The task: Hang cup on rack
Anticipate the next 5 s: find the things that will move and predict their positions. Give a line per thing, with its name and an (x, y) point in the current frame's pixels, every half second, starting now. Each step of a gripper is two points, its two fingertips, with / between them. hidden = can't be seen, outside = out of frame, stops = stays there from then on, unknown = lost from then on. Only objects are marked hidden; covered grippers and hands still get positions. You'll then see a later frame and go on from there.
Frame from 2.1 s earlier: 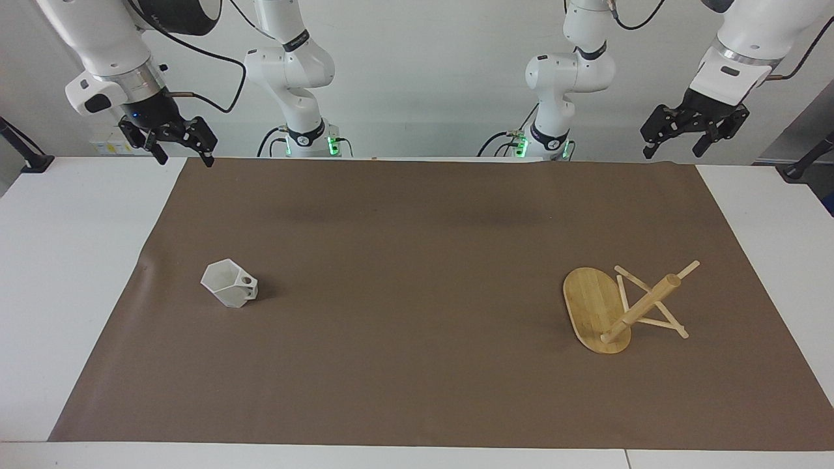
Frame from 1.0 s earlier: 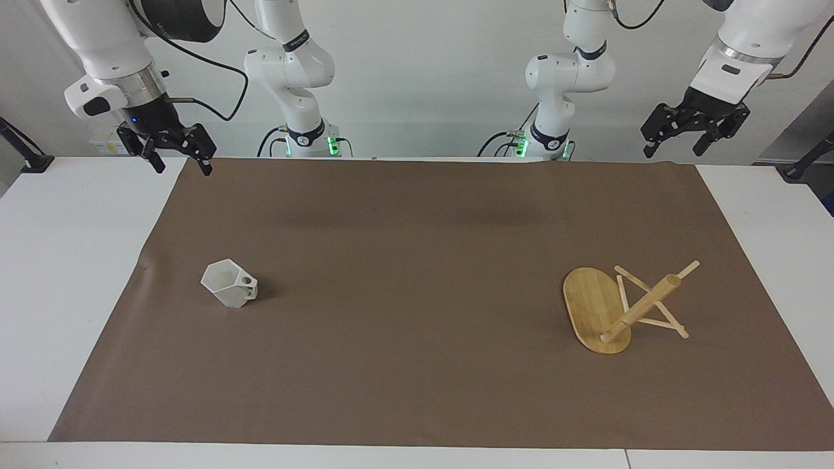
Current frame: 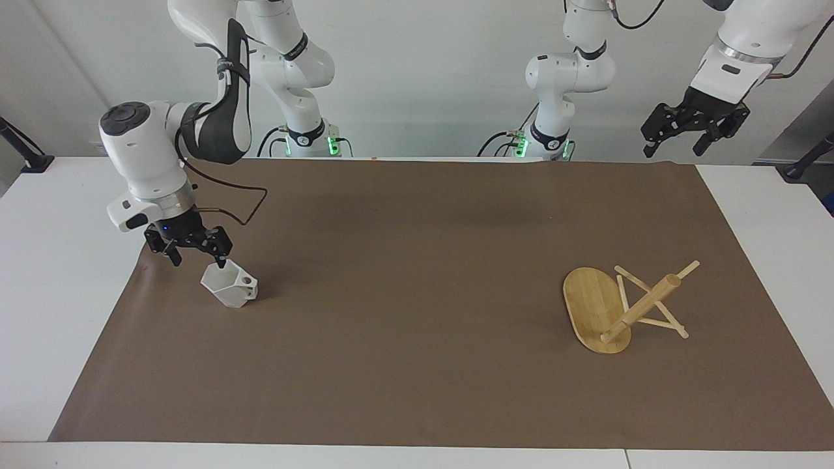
white hexagonal cup: (229, 283) (229, 283) (229, 283) (229, 283) (232, 283) (230, 283) (225, 269) (282, 249) (375, 220) (456, 188) (492, 155)
robot's left gripper: (650, 153)/(697, 151) (650, 153)/(697, 151) (650, 153)/(697, 151) (650, 153)/(697, 151) (650, 153)/(697, 151) (650, 153)/(697, 151) (650, 153)/(697, 151) (650, 153)/(697, 151) (650, 153)/(696, 151) (641, 153)/(686, 151) (613, 156)/(642, 149)
robot's right gripper: (180, 265)/(222, 267) (185, 278)/(225, 277) (182, 278)/(221, 276) (195, 279)/(218, 278) (209, 280)/(211, 279) (207, 280)/(209, 279) (201, 266)/(203, 266) (254, 248)/(255, 247) (346, 226)/(348, 226) (430, 193)/(432, 192) (465, 167)/(466, 165)

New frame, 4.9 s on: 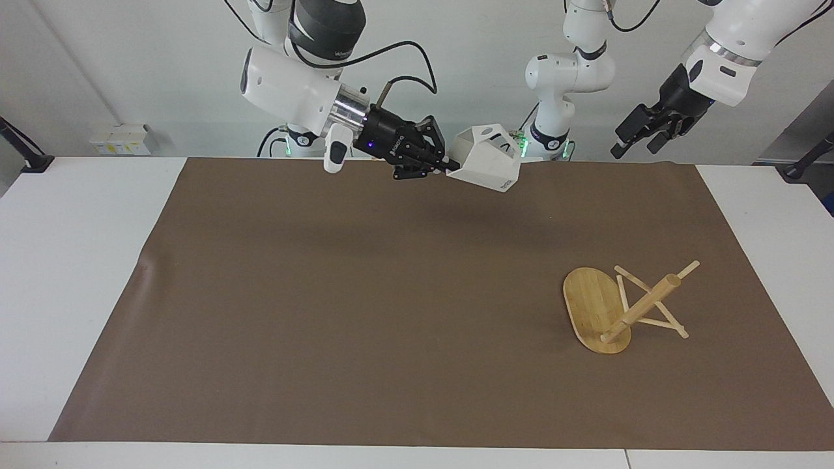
white hexagonal cup: (485, 158) (512, 149) (518, 150) (520, 151) (523, 153) (521, 156) (522, 157) (528, 161) (536, 179) (549, 200) (576, 239)
robot's left gripper: (618, 154)/(653, 149) (597, 168)/(608, 150) (588, 167)/(582, 138) (570, 193)/(558, 156) (550, 187)/(539, 149) (543, 186)/(534, 152) (540, 184)/(533, 156) (552, 189)/(542, 160) (564, 207)/(549, 179) (591, 230)/(565, 205) (603, 244)/(574, 224)
robot's right gripper: (457, 172)/(458, 170) (484, 164)/(485, 162) (492, 163)/(493, 162) (492, 165)/(493, 163) (496, 167)/(497, 165) (495, 168)/(496, 167) (494, 170)/(495, 168) (487, 177)/(501, 160) (462, 193)/(492, 161) (372, 240)/(412, 213) (258, 264)/(303, 244)

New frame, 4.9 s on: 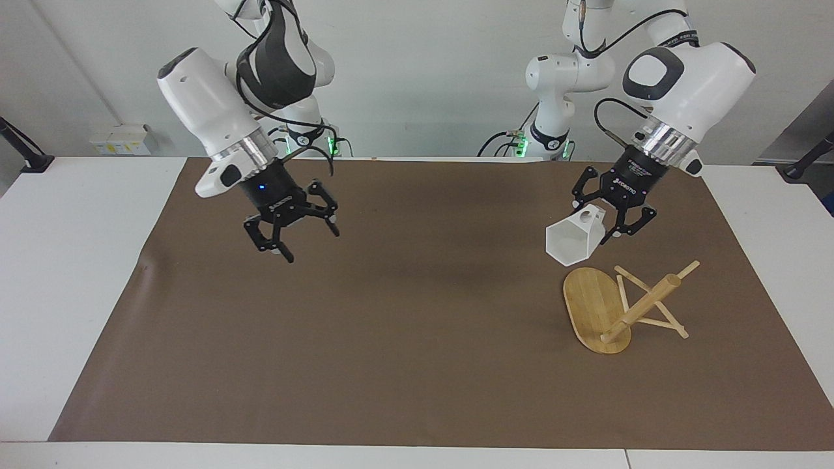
white hexagonal cup: (575, 236) (581, 250) (589, 270) (595, 283) (606, 291) (613, 295) (616, 297) stops
robot's left gripper: (601, 242)/(572, 221) (605, 256)/(576, 238) (609, 274)/(580, 258) (613, 280)/(583, 266) (620, 287)/(590, 274) (622, 287)/(593, 276) (619, 286)/(593, 278) (619, 285)/(593, 277) (625, 282)/(600, 275) (628, 279)/(601, 271) (631, 254)/(597, 241)
robot's right gripper: (288, 261)/(330, 237) (198, 258)/(246, 244) (165, 240)/(212, 235) (174, 226)/(218, 225) (167, 213)/(212, 214) (148, 190)/(196, 191) (152, 185)/(200, 188) stops

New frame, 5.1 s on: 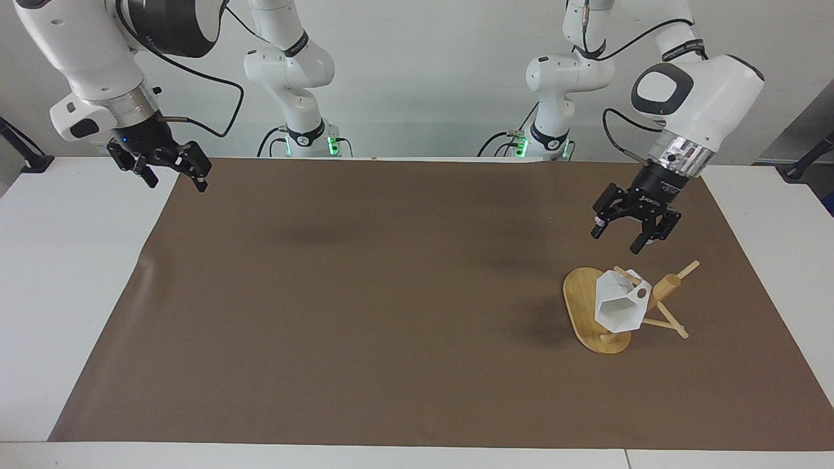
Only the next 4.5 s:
robot's left gripper: (633, 251)/(597, 237) (643, 248)/(599, 229) (639, 247)/(604, 220) (644, 236)/(633, 211) (642, 216)/(658, 199) (640, 189)/(677, 182) (645, 166)/(689, 163) (638, 165)/(684, 162) (634, 165)/(681, 162) (653, 165)/(701, 161)

